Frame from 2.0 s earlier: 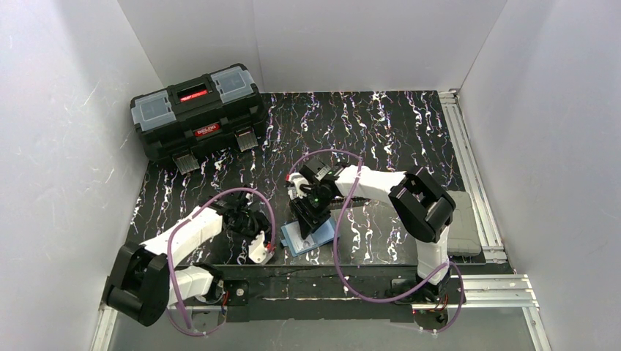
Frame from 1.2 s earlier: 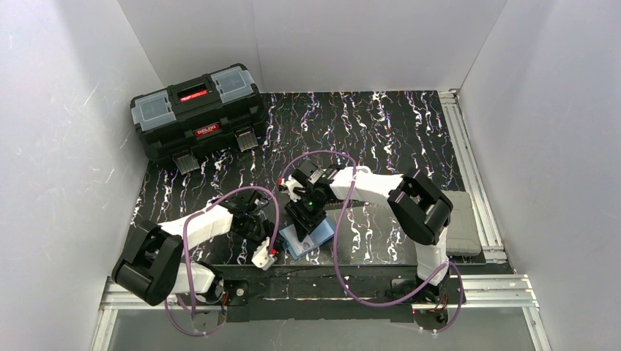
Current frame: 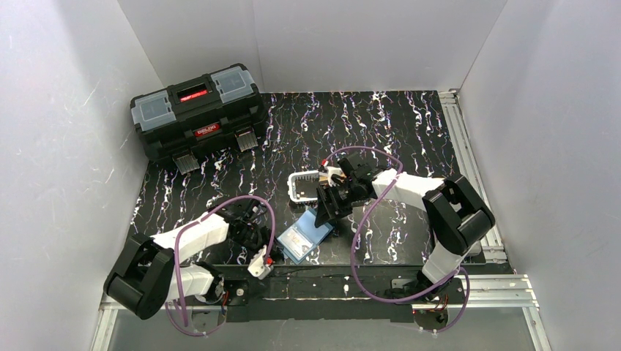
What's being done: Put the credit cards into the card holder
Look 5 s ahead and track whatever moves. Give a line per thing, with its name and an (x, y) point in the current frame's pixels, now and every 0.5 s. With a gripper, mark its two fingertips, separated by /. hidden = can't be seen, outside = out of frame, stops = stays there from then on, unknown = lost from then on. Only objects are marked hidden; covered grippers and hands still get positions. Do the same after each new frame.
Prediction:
left gripper: (279, 257)/(282, 251) (279, 257)/(282, 251) (279, 257)/(282, 251) (279, 257)/(282, 251) (279, 257)/(282, 251) (279, 257)/(282, 251) (279, 257)/(282, 251) (279, 257)/(282, 251) (279, 253)/(282, 247) (280, 240)/(283, 233) (285, 236)/(288, 230)
right gripper: (316, 226)/(321, 224) (313, 224)/(318, 223) (306, 226)/(311, 225) (304, 228)/(309, 226) (325, 205)/(332, 204) (338, 227)/(344, 229) (322, 219)/(326, 218) (304, 226)/(309, 224) (301, 234)/(305, 232) (301, 239)/(305, 238) (307, 233)/(311, 231)

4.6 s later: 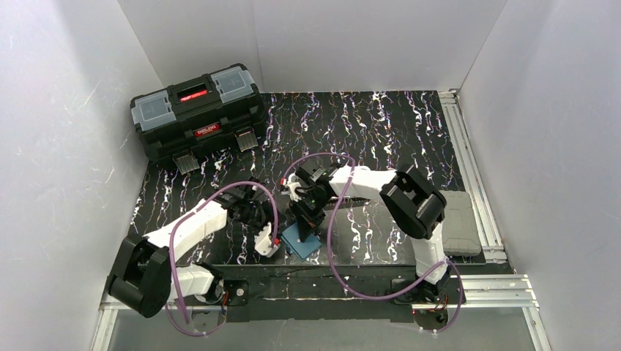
blue card holder: (301, 240) (303, 240) (303, 240) (303, 240) (303, 239) (303, 239) (302, 238) (296, 232) (291, 228) stops
left gripper: (280, 236)/(283, 229) (285, 235)/(288, 229) (285, 234)/(288, 228) (285, 243)/(288, 237) (286, 247)/(289, 241) (286, 248)/(289, 242) (286, 249)/(289, 243) (282, 245)/(284, 239) (279, 244)/(279, 235) (280, 233)/(281, 222) (273, 213)/(280, 202)
right gripper: (302, 239)/(306, 238) (307, 234)/(311, 232) (307, 236)/(311, 234) (307, 239)/(311, 237) (311, 240)/(316, 238) (319, 246)/(325, 245) (323, 246)/(329, 245) (314, 229)/(320, 228) (305, 214)/(310, 212) (320, 203)/(327, 202) (325, 205)/(334, 202)

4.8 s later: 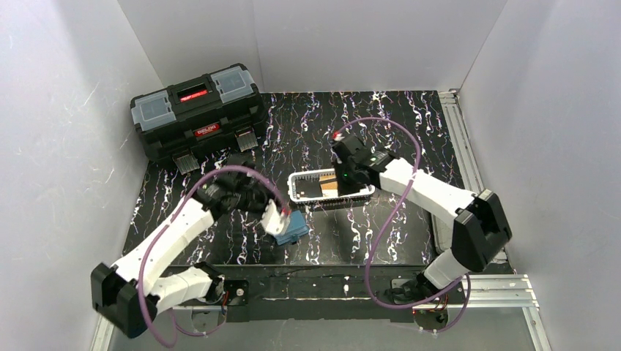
left gripper: (280, 219)/(284, 209) (263, 205)/(275, 193) (236, 191)/(249, 188) (225, 193)/(238, 192) (224, 196)/(237, 196) (224, 197)/(237, 198) (233, 208)/(243, 203) (243, 221)/(250, 210) (254, 235)/(257, 217) (274, 244)/(280, 226) (283, 240)/(285, 228)
right gripper: (340, 195)/(346, 194) (308, 216)/(318, 212) (282, 226)/(294, 218) (277, 232)/(292, 231) (280, 240)/(293, 235) (286, 243)/(295, 239) (292, 237)/(300, 234) (297, 230)/(305, 227) (303, 223)/(310, 221) (314, 217)/(320, 216) (315, 217)/(321, 216)

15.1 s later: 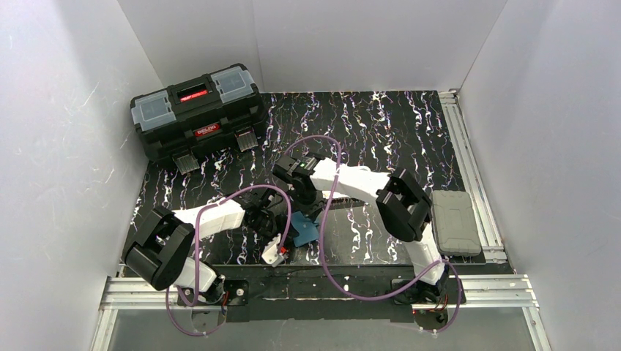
right gripper: (309, 219)/(316, 218) (314, 217)/(320, 215) (314, 217)/(320, 215) (310, 218)/(315, 215) (307, 224)/(311, 221) (305, 227)/(309, 225) (304, 228)/(308, 225) (304, 228)/(308, 226) (304, 228)/(307, 226) (302, 229)/(306, 227) (299, 230)/(303, 228)

